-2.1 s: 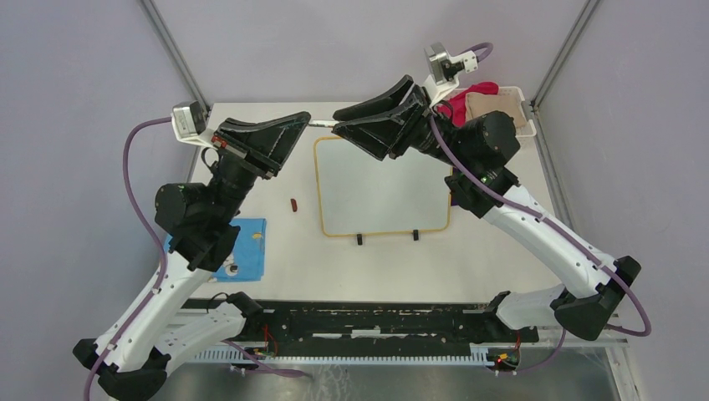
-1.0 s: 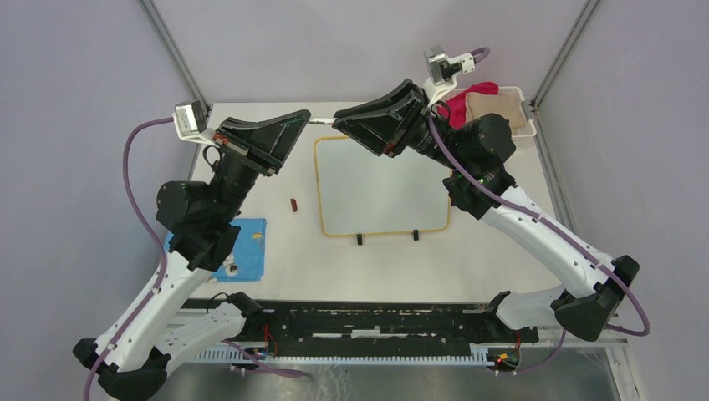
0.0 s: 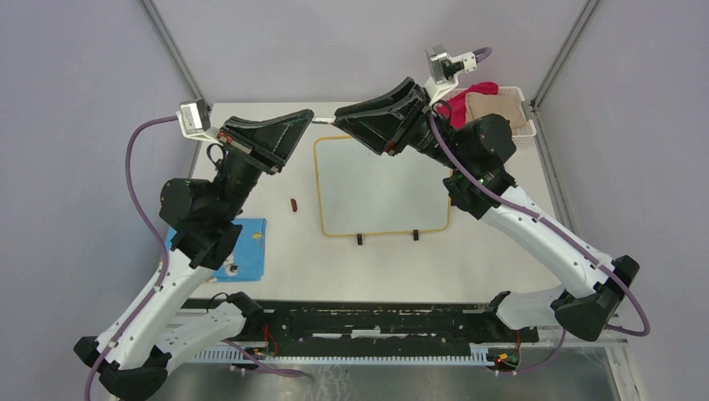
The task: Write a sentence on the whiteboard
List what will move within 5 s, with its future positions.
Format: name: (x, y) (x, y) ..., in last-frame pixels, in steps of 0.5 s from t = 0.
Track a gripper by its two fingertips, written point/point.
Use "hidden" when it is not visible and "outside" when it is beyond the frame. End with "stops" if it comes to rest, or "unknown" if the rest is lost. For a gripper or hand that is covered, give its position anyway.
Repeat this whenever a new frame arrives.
robot's right gripper: (338, 117)/(339, 109) (338, 117)/(338, 110) (338, 115)/(338, 113) (337, 117)/(338, 115) (337, 121)/(337, 115) (337, 124)/(337, 118) (344, 121)/(345, 114) (344, 122)/(344, 116) (344, 121)/(344, 117) (345, 119)/(345, 117) (351, 121)/(351, 119)

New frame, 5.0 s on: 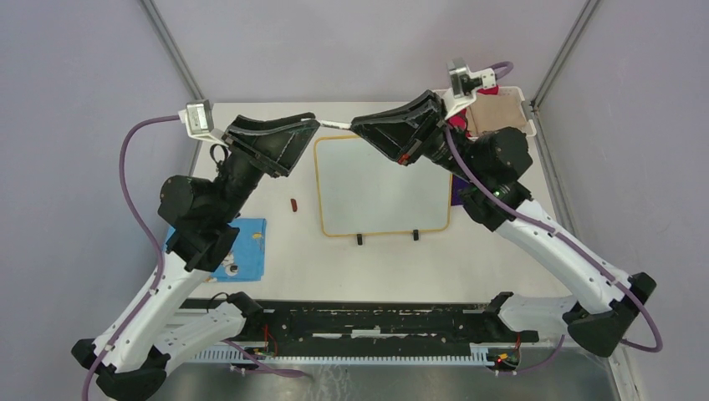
white marker: (338, 125) (384, 130) (380, 161) (397, 171) (391, 185) stops
robot's left gripper: (311, 112)/(316, 119) (240, 152)/(266, 161) (266, 177)/(300, 178) (264, 170)/(297, 164) (299, 160)/(322, 158) (280, 153)/(305, 146) (272, 152)/(302, 144) (255, 158)/(283, 149) (293, 173)/(313, 171) (312, 178)/(327, 180) (327, 190)/(336, 195)
robot's right gripper: (355, 121)/(355, 118) (421, 119)/(425, 117) (380, 172)/(384, 169) (402, 170)/(406, 168) (391, 188)/(394, 185) (396, 188)/(399, 186) (397, 186)/(401, 184) (397, 187)/(400, 185) stops

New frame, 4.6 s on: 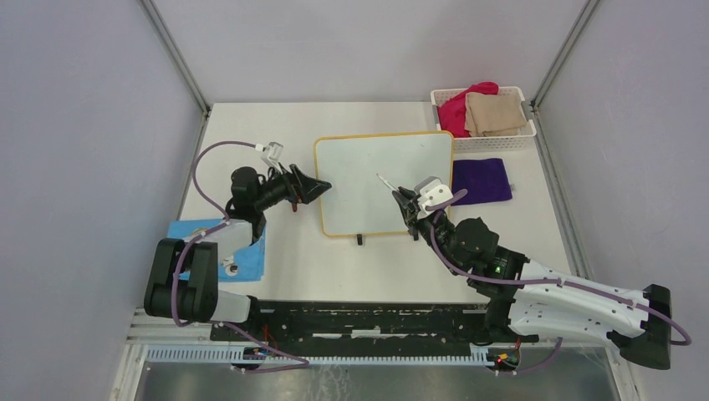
white marker: (391, 188) (390, 188) (387, 192) (382, 194) (381, 195) (378, 195) (367, 187) (355, 180) (343, 173) (340, 169) (345, 166)
robot's left gripper: (317, 182)/(330, 185) (329, 197)/(338, 201) (334, 203)/(340, 207) (337, 208)/(341, 211) (338, 210)/(340, 212) stops
robot's right gripper: (393, 190)/(397, 188) (393, 191)/(396, 188) (389, 192)/(392, 190) (384, 196)/(387, 193) (383, 196)/(386, 194) (380, 198)/(383, 195) (368, 186)/(371, 184) (355, 174)/(358, 172) (345, 169)/(348, 167) (342, 165)/(345, 164) (347, 164)/(350, 162)

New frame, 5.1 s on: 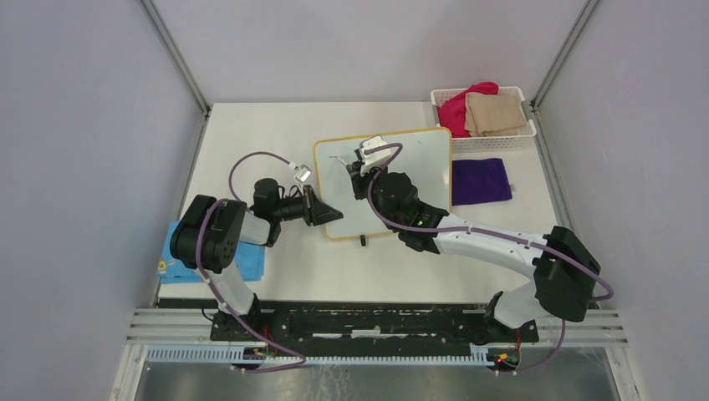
white marker: (347, 165) (357, 164) (351, 170) (351, 173) (353, 181) (356, 182) (360, 180) stops
robot's right gripper: (351, 163)/(354, 162) (360, 163)/(364, 161) (353, 169)/(357, 167) (353, 171)/(356, 169) (357, 181)/(360, 179) (360, 181)/(363, 180) (373, 175)/(376, 173) (367, 176)/(370, 174) stops

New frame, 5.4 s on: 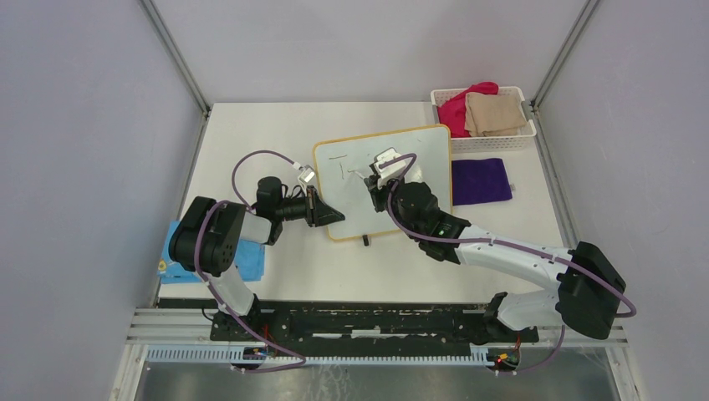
white marker: (364, 178) (363, 177) (362, 176) (363, 173) (368, 169) (369, 170) (372, 178) (375, 180) (371, 178) (372, 176) (379, 174)
robot's right gripper: (368, 177)/(371, 176) (367, 175)/(370, 173) (362, 174)/(365, 172) (369, 166)/(372, 165) (371, 166)/(374, 164) (372, 167)/(375, 166) (375, 179)/(378, 177) (381, 179)/(384, 178) (371, 175)/(374, 174) (372, 176)/(375, 174) (382, 173)/(385, 172)

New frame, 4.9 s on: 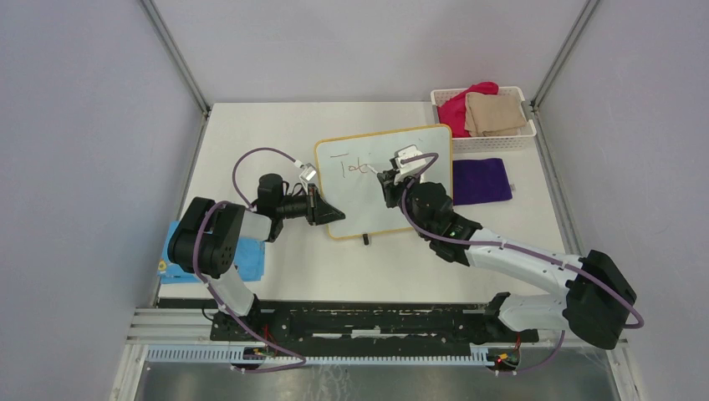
white marker: (379, 174) (384, 174) (384, 171) (382, 175) (383, 174) (385, 172) (387, 173) (390, 175) (392, 171) (392, 171) (395, 177)
robot's right gripper: (381, 172)/(384, 171) (388, 173)/(391, 172) (387, 170)/(390, 169) (383, 171)/(386, 170) (388, 179)/(391, 178) (389, 172)/(392, 171) (388, 170)/(392, 168) (394, 176)/(397, 175) (395, 169)/(398, 168) (394, 168)/(398, 167) (399, 177)/(402, 176)

